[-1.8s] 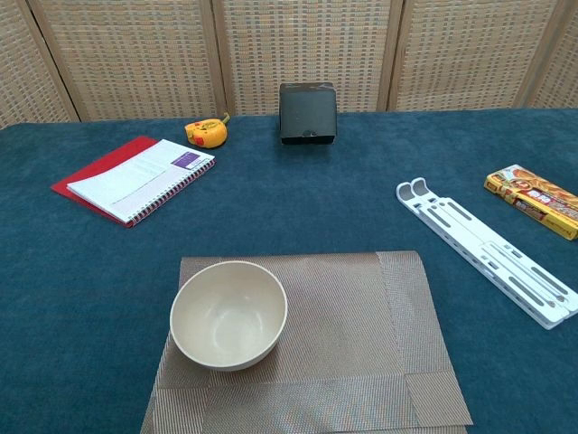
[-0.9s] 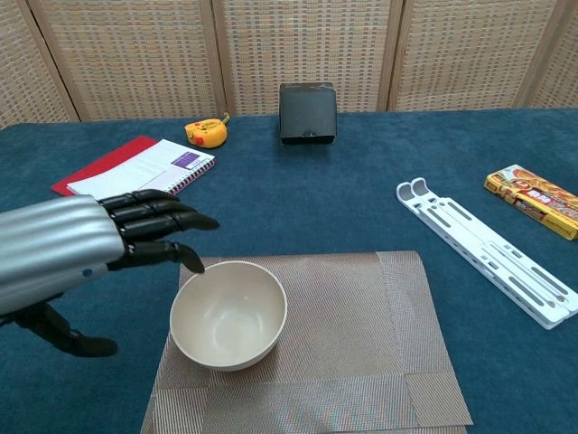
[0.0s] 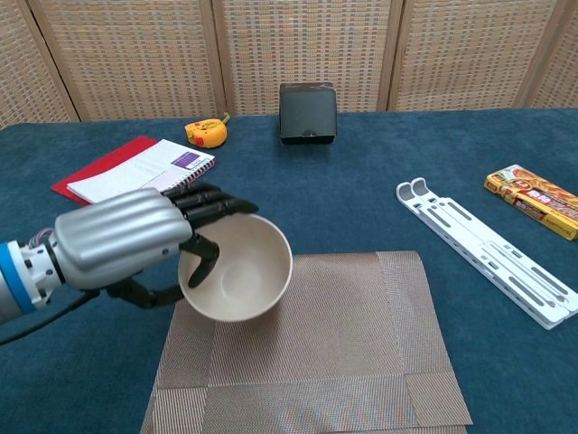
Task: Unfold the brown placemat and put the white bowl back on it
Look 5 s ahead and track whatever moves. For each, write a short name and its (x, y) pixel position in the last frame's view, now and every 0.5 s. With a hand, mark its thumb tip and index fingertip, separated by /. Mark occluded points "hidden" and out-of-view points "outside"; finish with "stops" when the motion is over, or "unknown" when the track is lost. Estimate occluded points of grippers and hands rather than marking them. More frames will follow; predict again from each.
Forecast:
white bowl: (235, 267) (155, 159) (114, 166) stops
left robot hand: (183, 291)/(191, 286) (128, 187)/(129, 178) (101, 195)/(113, 169) (117, 206)/(158, 134) (115, 335)/(149, 300) (122, 417)/(155, 393) (122, 432)/(155, 412) (132, 432)/(165, 415) (147, 432)/(178, 417) (168, 425)/(191, 417) (183, 408)/(196, 411)

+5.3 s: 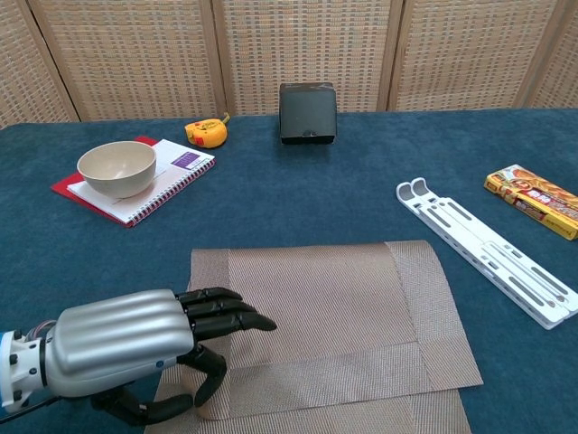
brown placemat: (315, 341) (313, 327) (305, 297) (311, 274) (306, 290) (306, 295) (306, 295) (306, 295) (306, 295) (305, 292) (305, 284)
left robot hand: (191, 401)/(198, 404) (224, 283)/(230, 283) (237, 161)/(242, 156) (222, 137)/(228, 125) (204, 122)/(210, 70) (128, 102)/(127, 9) outside outside outside outside outside
right robot hand: outside outside outside outside outside outside outside (540, 387)/(397, 297) (475, 423)/(337, 354) (452, 418)/(326, 350) (437, 395)/(320, 335)

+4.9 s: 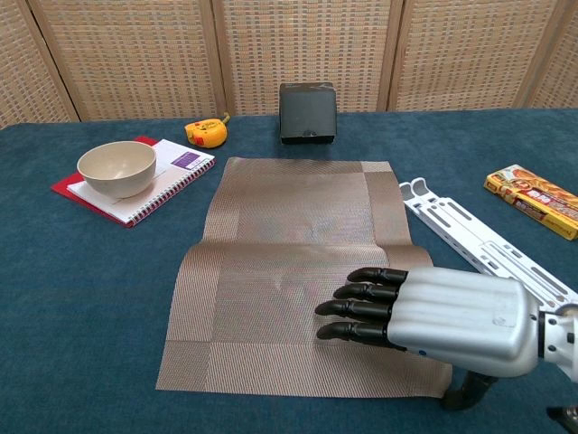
brown placemat: (305, 285) (302, 278) (313, 289) (365, 302) (411, 276) (423, 276) (424, 283) stops
left robot hand: outside outside outside outside outside outside (32, 186)/(79, 97) (172, 251)/(261, 176) (226, 275)/(321, 220) (257, 283)/(352, 237) (273, 278)/(362, 238)
right robot hand: (442, 402)/(318, 335) (419, 363)/(328, 332) (400, 347)/(384, 344) (483, 326)/(479, 332) (505, 201)/(496, 205) (513, 165)/(495, 153) (576, 136)/(529, 67) outside outside outside outside

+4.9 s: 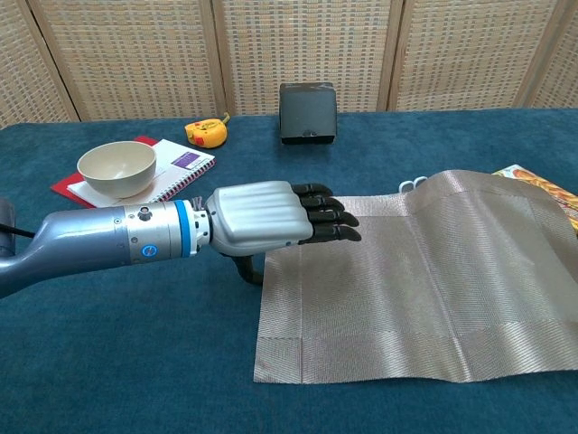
brown placemat: (424, 283) (436, 278) (435, 279) (434, 279) (436, 279) (418, 284) (373, 295) (311, 310) (276, 316) (262, 318) (252, 318)
left robot hand: (268, 281)/(360, 239) (294, 264)/(368, 235) (290, 272)/(338, 259) (289, 279)/(313, 274) (292, 279)/(303, 276) (265, 275)/(279, 271) (206, 287)/(222, 284) (135, 305)/(156, 300) (101, 312)/(125, 306) (89, 311)/(114, 305) (75, 313)/(103, 306)

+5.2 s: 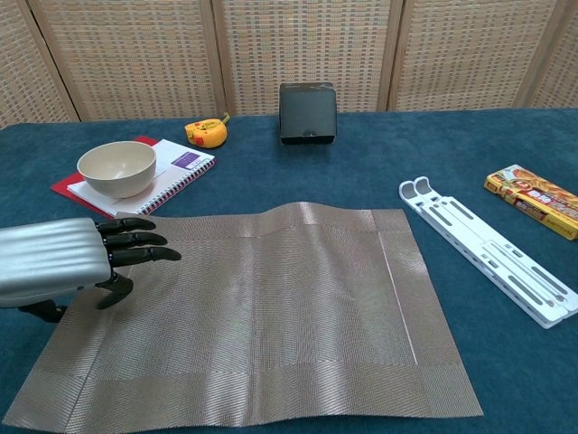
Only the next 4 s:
white bowl: (117, 169) (117, 169) (117, 169) (119, 168) (136, 148) (227, 203) (251, 281) (242, 288) (242, 288)
left robot hand: (70, 315)/(98, 307) (67, 243)/(148, 158) (58, 189)/(101, 134) (95, 187)/(107, 166) (118, 176)/(118, 162) (193, 233)/(194, 222) (204, 298)/(207, 294) (184, 320)/(256, 282) (116, 212)/(194, 110)

